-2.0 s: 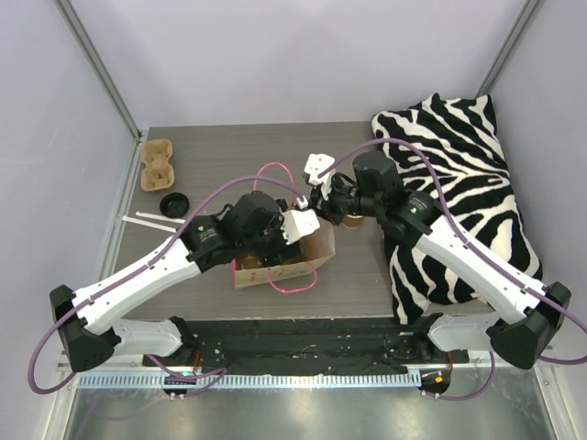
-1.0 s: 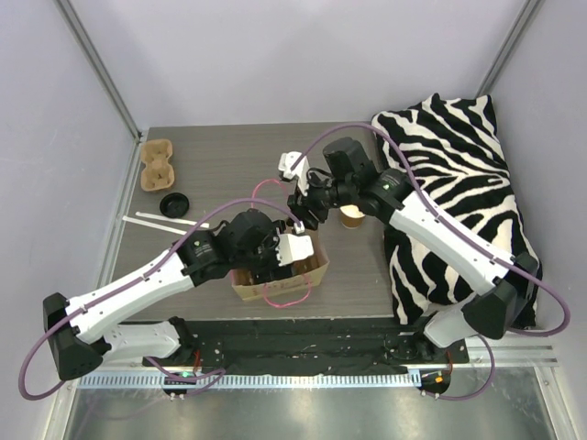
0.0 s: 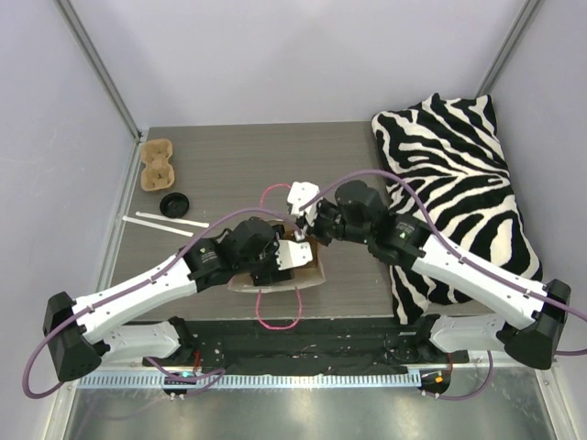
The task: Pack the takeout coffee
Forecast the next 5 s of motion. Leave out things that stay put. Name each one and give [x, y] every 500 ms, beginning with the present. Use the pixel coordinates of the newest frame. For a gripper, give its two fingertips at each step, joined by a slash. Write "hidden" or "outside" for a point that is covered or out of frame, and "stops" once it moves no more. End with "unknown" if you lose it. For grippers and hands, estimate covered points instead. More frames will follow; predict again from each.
paper bag with pink handles: [277, 258] [282, 258] [282, 255] [278, 255] [271, 255] [271, 258] [268, 259] [265, 257] [265, 255] [267, 255] [270, 252]
robot's left gripper: [272, 243]/[278, 270] [280, 244]/[284, 271] [285, 239]/[289, 266] [281, 240]/[284, 267] [260, 237]/[263, 264] [254, 238]/[255, 265] [243, 243]/[247, 269] [241, 241]/[247, 266] [244, 232]/[251, 258] [248, 234]/[253, 259] [250, 237]/[255, 262]

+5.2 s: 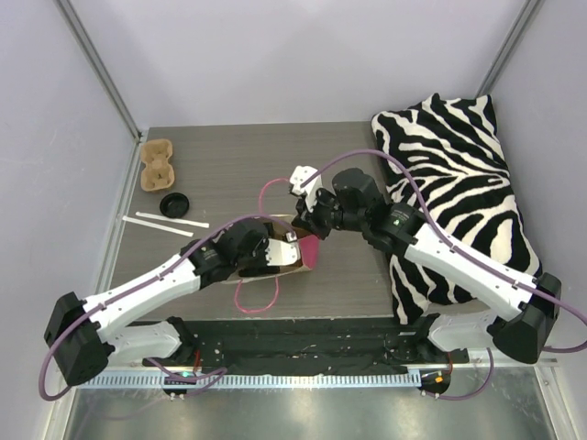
paper bag with pink handles: [271, 247] [276, 233] [276, 223] [276, 221] [276, 221] [276, 219] [276, 218] [276, 218] [274, 213] [272, 208] [272, 206]
coffee cup with black lid: hidden hidden hidden hidden hidden hidden hidden [260, 220] [260, 212] [260, 205] [261, 204]
robot's left gripper: [253, 234]/[257, 259] [257, 225]/[259, 250] [258, 215]/[260, 239] [259, 213]/[262, 236] [262, 214]/[265, 237] [262, 211]/[266, 235] [263, 201]/[269, 226] [265, 191]/[273, 219] [258, 182]/[268, 213] [257, 154]/[275, 182] [181, 151]/[207, 158]
robot's right gripper: [294, 221]/[294, 220] [296, 205]/[296, 205] [299, 192]/[299, 192] [301, 190]/[301, 190] [302, 188]/[302, 188] [303, 184]/[303, 184] [304, 183]/[304, 183] [304, 182]/[304, 182] [302, 178]/[302, 178] [306, 184]/[306, 184] [306, 185]/[306, 185]

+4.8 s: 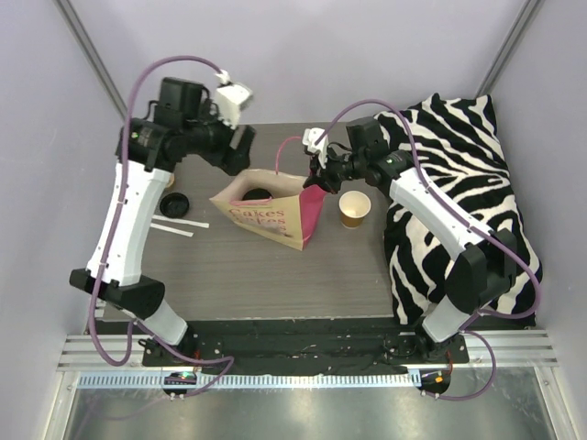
paper bag with pink handles: [272, 207] [272, 204] [276, 201] [279, 198] [282, 195] stops
coffee cup with black lid: [260, 205] [262, 204] [267, 202] [271, 200] stops
white wrapped straw: [172, 220] [172, 220] [172, 220] [172, 221] [171, 221] [169, 220] [166, 140] [214, 95] [265, 113] [277, 164] [285, 183]
white wrapped straw: [158, 226] [158, 226] [158, 226] [158, 226] [158, 228] [157, 238] stops
robot's left gripper: [226, 146]/[250, 163] [160, 179]/[183, 184] [175, 219]/[182, 232] [196, 219]/[198, 229] [202, 226]/[202, 231] [198, 220]/[198, 220] [184, 107]/[184, 107] [195, 47]/[195, 47] [256, 80]/[256, 80] [261, 132]/[270, 130] [234, 127]/[267, 124]
robot's right gripper: [306, 184]/[306, 184] [304, 184]/[306, 178] [299, 177]/[306, 156] [302, 175]/[312, 153] [305, 175]/[318, 154] [303, 171]/[318, 149] [300, 170]/[315, 150] [297, 167]/[312, 150] [297, 165]/[311, 151] [300, 162]/[310, 153] [300, 164]/[305, 160]

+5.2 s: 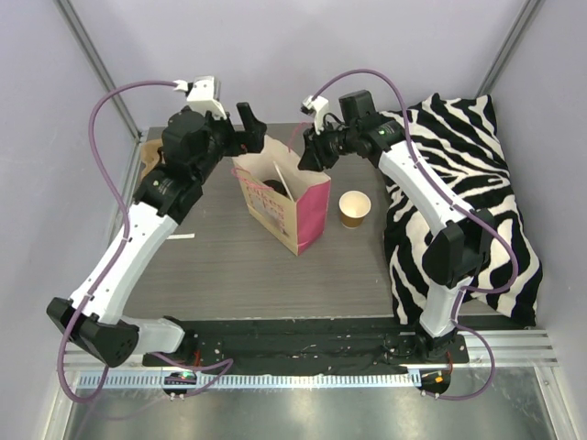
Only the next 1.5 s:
robot's left gripper: [228, 125]/[263, 124] [193, 139]/[228, 135] [168, 151]/[201, 146] [178, 184]/[208, 182]
robot's right gripper: [299, 167]/[303, 163] [296, 172]/[305, 161] [304, 159]/[321, 145] [352, 173]/[377, 165]

